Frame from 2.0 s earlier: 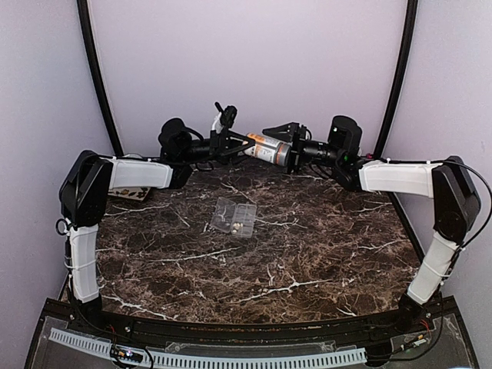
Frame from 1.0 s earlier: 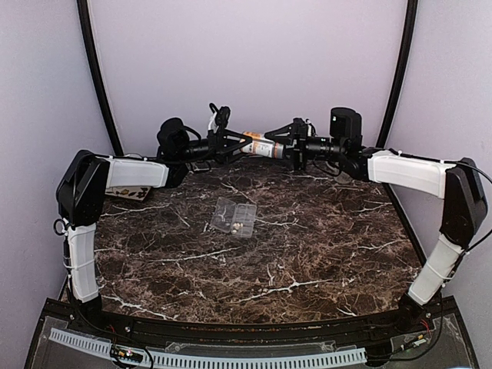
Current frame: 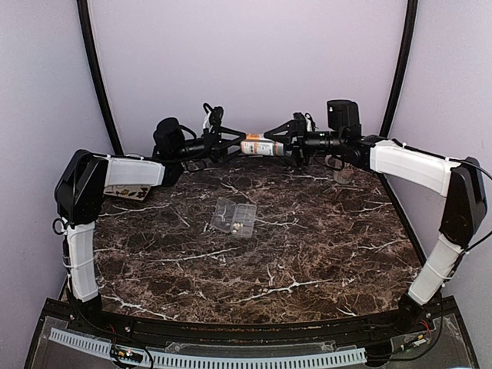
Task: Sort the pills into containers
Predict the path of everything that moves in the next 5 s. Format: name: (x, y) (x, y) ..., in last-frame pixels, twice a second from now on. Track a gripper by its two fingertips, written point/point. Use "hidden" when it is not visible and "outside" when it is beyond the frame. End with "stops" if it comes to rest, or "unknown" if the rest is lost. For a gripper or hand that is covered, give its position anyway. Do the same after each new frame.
pill bottle with orange label and grey cap: (263, 145) (273, 143) (308, 176) (320, 195) (320, 213) (318, 218) (318, 218) (320, 215) stops
robot's left gripper: (247, 146)/(244, 137) (227, 148)/(227, 137) (200, 172)/(211, 161) (185, 190)/(200, 181) (182, 193)/(198, 185) (182, 195)/(198, 186) (183, 197)/(199, 188) (180, 201)/(196, 191) (177, 208)/(192, 197) (184, 212)/(191, 206) (195, 208)/(197, 206)
robot's right gripper: (265, 137)/(269, 152) (272, 136)/(281, 146) (301, 170)/(316, 170) (313, 195)/(328, 190) (312, 212)/(327, 207) (312, 219)/(326, 213) (310, 218)/(327, 211) (316, 202)/(335, 195) (312, 180)/(331, 174) (279, 191)/(286, 188) (266, 207)/(267, 207)

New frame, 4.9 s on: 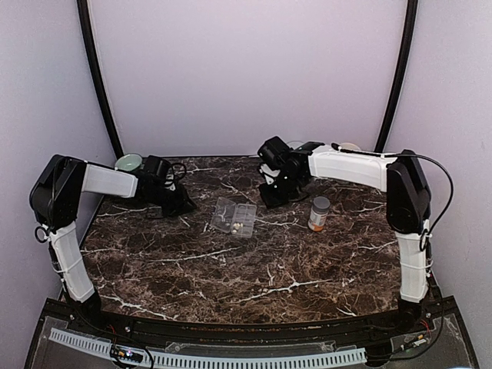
robot's left gripper: (193, 209)/(196, 207) (202, 210)/(204, 209) (209, 211)/(211, 210) (213, 215)/(215, 214) (215, 213)/(216, 213) (217, 210)/(218, 209) (221, 205)/(221, 204) (226, 201)/(226, 201) (231, 200)/(231, 199) (235, 205)/(235, 205) (238, 208)/(238, 208)
robot's right gripper: (267, 206)/(269, 206) (262, 214)/(262, 214) (259, 221)/(259, 221) (258, 223)/(258, 223) (257, 226)/(257, 226) stops

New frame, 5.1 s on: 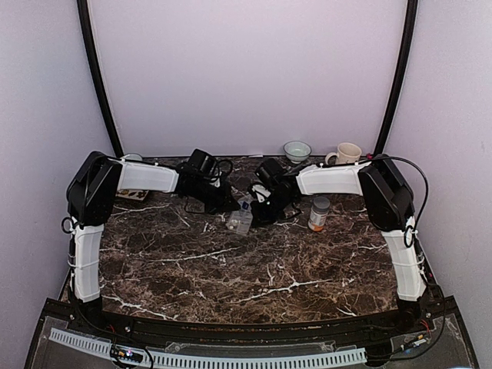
robot's right gripper: (254, 225)/(254, 225) (254, 224)/(256, 224) (256, 222)/(263, 222) (255, 215)/(265, 215) (251, 208)/(262, 208) (249, 209)/(260, 210) (250, 211)/(261, 212) (251, 212)/(263, 212) (257, 219)/(269, 218) (248, 214)/(259, 216) (247, 216)/(258, 220)

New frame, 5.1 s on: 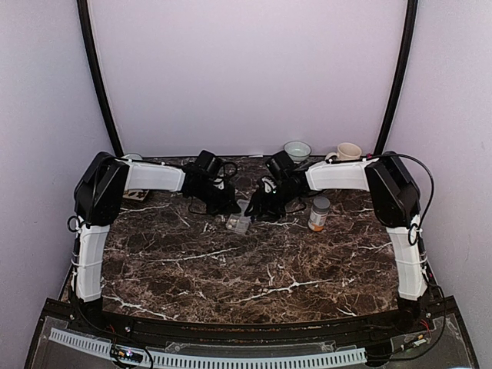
robot's left gripper: (238, 211)/(239, 210) (229, 208)/(229, 207) (227, 212)/(228, 212) (229, 212)/(230, 211) stops

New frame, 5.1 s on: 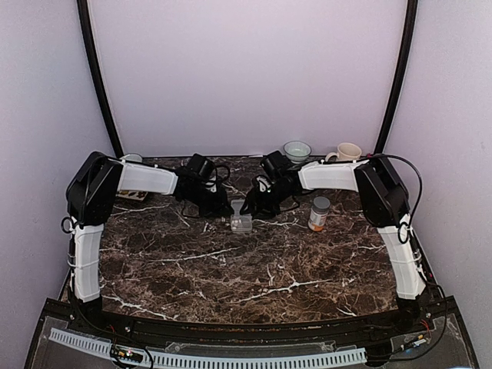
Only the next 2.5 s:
robot's left gripper: (231, 214)/(234, 213) (229, 217)/(235, 213) (221, 204)/(232, 198) (189, 166)/(207, 159) (162, 170)/(183, 165) (149, 172)/(171, 168)
robot's right gripper: (243, 214)/(254, 218) (244, 214)/(256, 218) (252, 212)/(266, 215) (279, 167)/(299, 168) (341, 168)/(370, 172) (360, 167)/(388, 178)

